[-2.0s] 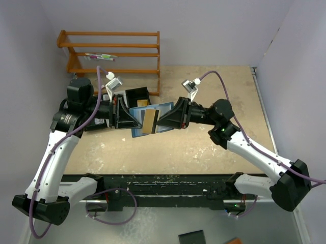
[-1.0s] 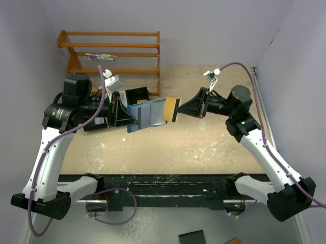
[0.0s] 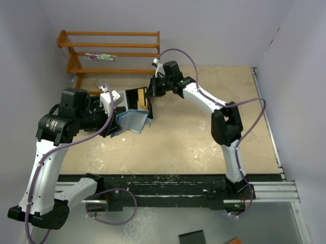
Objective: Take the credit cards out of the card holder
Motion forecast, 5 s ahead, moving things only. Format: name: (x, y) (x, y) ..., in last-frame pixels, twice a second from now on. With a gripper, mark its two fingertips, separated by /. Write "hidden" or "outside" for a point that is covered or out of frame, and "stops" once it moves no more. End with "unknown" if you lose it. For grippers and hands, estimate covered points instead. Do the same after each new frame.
blue card holder: (131, 123) (137, 127) (138, 127) (139, 128) (139, 128) (139, 127) (139, 128) (143, 126) (145, 125) (145, 127) (142, 132)
gold card with black stripe: (142, 98) (143, 106) (142, 106) (142, 106) (147, 107) (167, 111) (189, 113) (190, 113) hidden (190, 113) hidden
black and white three-compartment tray: (117, 108) (117, 108) (117, 108) (117, 108) (122, 110) (142, 111) (162, 109) stops
robot's left gripper: (121, 127)/(122, 129) (127, 132)/(128, 133) (128, 132)/(129, 133) (128, 132)/(129, 133) (128, 132)/(128, 133) (128, 132)/(129, 133) (129, 133)/(129, 134) (132, 129)/(133, 131) (135, 128)/(136, 129) (135, 129)/(136, 130) (135, 126)/(137, 131)
robot's right gripper: (145, 95)/(145, 95) (143, 99)/(145, 99) (144, 92)/(151, 92) (144, 97)/(152, 95) (151, 103)/(152, 102) (174, 113)/(175, 113) (190, 111)/(197, 112) (181, 90)/(196, 89) (150, 121)/(160, 113) (147, 124)/(148, 124) (146, 129)/(146, 129)

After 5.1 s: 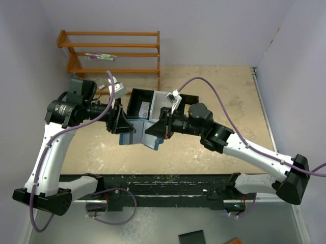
blue card holder: (141, 133) (144, 133) (146, 134) (147, 134) (147, 135) (147, 136) (148, 136) (147, 136) (146, 136) (145, 134) (144, 132)
robot's left gripper: (135, 126)/(137, 131) (134, 129)/(136, 136) (134, 133)/(134, 139) (134, 136)/(134, 137) (134, 137)/(134, 139) (135, 135)/(134, 141) (134, 138)/(134, 140) (134, 134)/(135, 136) (136, 130)/(136, 140) (137, 133)/(137, 135) (136, 132)/(136, 133)
robot's right gripper: (146, 130)/(146, 130) (150, 132)/(150, 132) (152, 131)/(152, 131) (152, 131)/(152, 131) (152, 132)/(152, 132) (152, 133)/(152, 133) (152, 133)/(152, 133) (152, 133)/(152, 133) (151, 133)/(151, 133) (151, 134)/(151, 134) (158, 129)/(161, 125)

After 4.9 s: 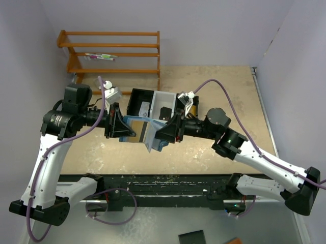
blue card holder: (144, 132) (144, 131) (145, 130) (147, 132) (147, 131) (146, 125) (146, 119) (146, 120) (146, 122) (140, 117) (134, 113)
gold card with black stripe: (138, 132) (139, 131) (139, 130) (140, 132) (140, 130) (140, 125) (141, 120) (140, 121) (147, 124) (165, 122) (181, 116)
silver printed card: (150, 136) (154, 135) (155, 134) (158, 136) (157, 135) (158, 129) (158, 122) (158, 124) (160, 125) (152, 118) (142, 113)
robot's left gripper: (136, 133)/(136, 134) (137, 132)/(137, 133) (137, 131)/(137, 132) (138, 133)/(137, 134) (137, 131)/(137, 132) (138, 119)/(138, 120) (139, 121)/(139, 122) (138, 123)/(137, 124) (137, 125)/(136, 126) (135, 119)/(135, 120) (126, 114)/(127, 115)
robot's right gripper: (152, 134)/(154, 132) (168, 125)/(172, 118) (159, 126)/(161, 121) (161, 130)/(161, 130) (172, 114)/(176, 105) (157, 120)/(159, 114) (149, 125)/(150, 121) (147, 122)/(147, 122) (155, 125)/(155, 125) (172, 119)/(172, 119) (187, 119)/(187, 119)

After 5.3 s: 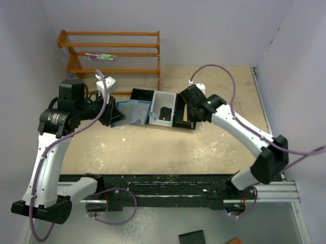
blue card holder: (132, 113) (131, 116) (131, 118) (134, 118) (140, 114) (144, 108) (144, 113) (142, 128) (138, 137) (129, 140) (132, 131)
silver printed card: (140, 114) (141, 117) (141, 119) (144, 119) (151, 115) (155, 109) (155, 112) (151, 122) (144, 129) (135, 132) (138, 122)
robot's left gripper: (125, 116)/(126, 117) (125, 119)/(126, 120) (125, 122)/(126, 123) (126, 122)/(127, 123) (133, 117)/(134, 117) (136, 111)/(137, 111) (131, 109)/(136, 117) (120, 115)/(128, 134) (129, 120)/(133, 135) (134, 131)/(134, 132) (134, 120)/(134, 120)
robot's right gripper: (193, 118)/(193, 118) (188, 112)/(188, 112) (186, 113)/(189, 112) (175, 95)/(187, 97) (165, 115)/(176, 111) (151, 123)/(155, 114) (152, 119)/(152, 119) (152, 133)/(152, 133) (145, 142)/(145, 142) (137, 142)/(137, 142) (149, 141)/(151, 128)

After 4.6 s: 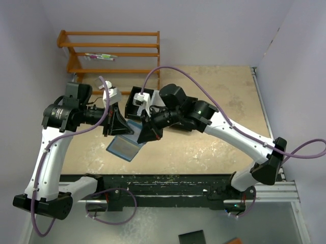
blue card holder: (128, 141) (133, 129) (136, 125) (138, 134) (143, 143) (145, 148) (145, 136) (144, 120) (147, 115) stops
silver printed card: (134, 133) (138, 121) (140, 115) (138, 125) (135, 136) (134, 141) (135, 131) (137, 117) (139, 112) stops
robot's left gripper: (134, 131)/(134, 132) (134, 119)/(134, 119) (135, 113)/(135, 113) (132, 110)/(134, 118) (133, 129)/(133, 136) (135, 138)/(134, 139) (136, 132)/(136, 132) (136, 113)/(136, 114) (138, 108)/(138, 108) stops
robot's right gripper: (137, 142)/(137, 141) (149, 140)/(150, 127) (145, 126)/(144, 117) (140, 122)/(140, 122) (136, 135)/(136, 135) (136, 141)/(136, 141) (155, 110)/(159, 103) (157, 118)/(158, 114) (146, 124)/(146, 122) (146, 124)/(146, 122) (146, 117)/(146, 116)

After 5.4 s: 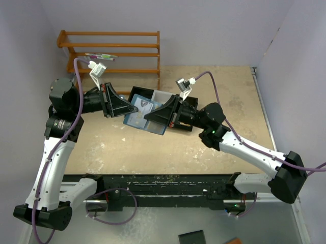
blue card holder: (146, 114) (147, 116) (144, 114) (137, 108) (137, 116) (137, 119) (137, 119) (138, 119) (138, 118) (143, 118) (145, 119)
silver printed card: (141, 113) (144, 116) (155, 117) (170, 113) (157, 103) (146, 100) (142, 104) (141, 107) stops
robot's left gripper: (138, 108)/(138, 108) (138, 110)/(138, 110) (136, 108)/(136, 108) (127, 103)/(127, 103) (126, 115)/(126, 115) (127, 115)/(127, 116) (127, 115)/(127, 115) (127, 115)/(127, 115) (127, 113)/(127, 114) (131, 113)/(131, 113) (133, 112)/(133, 112)
robot's right gripper: (145, 116)/(145, 116) (149, 120)/(149, 120) (163, 120)/(163, 120) (174, 114)/(174, 114) (151, 94)/(151, 94) (139, 102)/(139, 102) (140, 104)/(140, 104) (141, 102)/(143, 103) (145, 97)/(154, 98) (165, 133)/(167, 125) (161, 132)/(161, 129)

